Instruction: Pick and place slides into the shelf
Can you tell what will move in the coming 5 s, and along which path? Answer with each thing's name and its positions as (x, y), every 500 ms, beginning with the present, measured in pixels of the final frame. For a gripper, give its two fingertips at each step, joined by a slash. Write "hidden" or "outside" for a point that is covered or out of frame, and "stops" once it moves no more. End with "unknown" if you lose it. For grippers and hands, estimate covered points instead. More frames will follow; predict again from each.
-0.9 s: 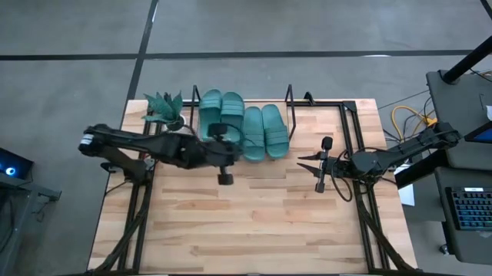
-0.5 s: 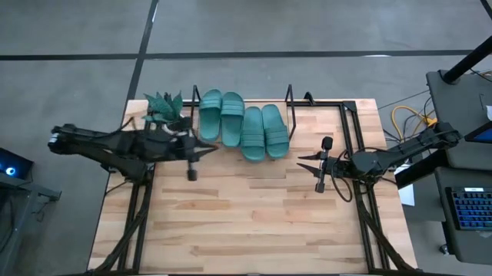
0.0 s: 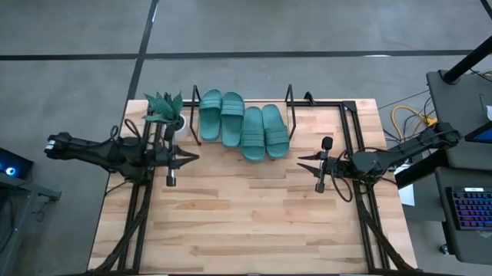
robot's left gripper: (199, 155)/(199, 155) (190, 157)/(190, 157) (193, 164)/(193, 164) (195, 166)/(195, 166) (195, 167)/(195, 167) (195, 165)/(195, 165) (195, 164)/(195, 164) (196, 166)/(196, 166) (195, 175)/(195, 175) stops
robot's right gripper: (297, 162)/(297, 158) (297, 162)/(297, 159) (297, 162)/(297, 159) (297, 163)/(297, 160) (296, 174)/(296, 171) (298, 144)/(298, 141) (310, 161)/(310, 159) (310, 171)/(309, 169) (310, 170)/(309, 167) (312, 166)/(312, 164) (313, 162)/(313, 160)

